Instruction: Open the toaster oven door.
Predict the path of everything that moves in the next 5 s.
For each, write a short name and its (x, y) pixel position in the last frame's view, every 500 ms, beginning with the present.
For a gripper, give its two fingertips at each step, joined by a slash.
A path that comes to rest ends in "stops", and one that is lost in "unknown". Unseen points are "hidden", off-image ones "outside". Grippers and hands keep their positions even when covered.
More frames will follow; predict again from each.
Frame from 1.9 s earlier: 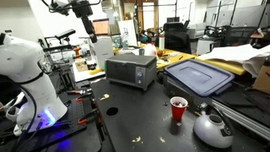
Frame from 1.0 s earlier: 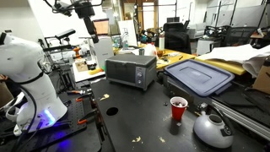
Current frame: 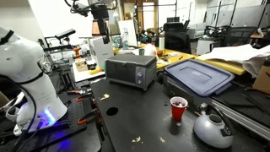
gripper: (107, 43)/(108, 42) (108, 46)/(109, 44) (108, 47)/(109, 45) (108, 47)/(109, 45) (108, 47)/(109, 45) (108, 47)/(109, 45) (106, 50)/(108, 48) (104, 53)/(107, 51) (106, 57)/(110, 54) (112, 60)/(116, 57) (112, 61)/(117, 58)

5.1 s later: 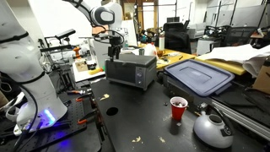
toaster oven door: (121, 72) (121, 72) (121, 72) (121, 72) (121, 72) (121, 72) (120, 72) (119, 74) (117, 76) (116, 79) (115, 81)
gripper: (112, 62)/(117, 59) (113, 64)/(118, 61) (113, 65)/(118, 62) (112, 67)/(118, 64) (110, 70)/(116, 64) (108, 72)/(115, 66) (107, 74)/(113, 67) (106, 79)/(112, 70) (105, 81)/(111, 72) (104, 85)/(110, 75) (102, 90)/(109, 80)

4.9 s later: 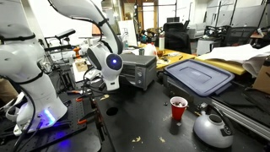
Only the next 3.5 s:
toaster oven door: (115, 81) (114, 84) (114, 87) stops
gripper: (103, 88)/(109, 78) (100, 98)/(107, 87) (101, 105)/(109, 95) (106, 105)/(114, 97) (109, 96)/(116, 90) (107, 71)/(112, 68) (108, 58)/(109, 56) (110, 52)/(108, 50)

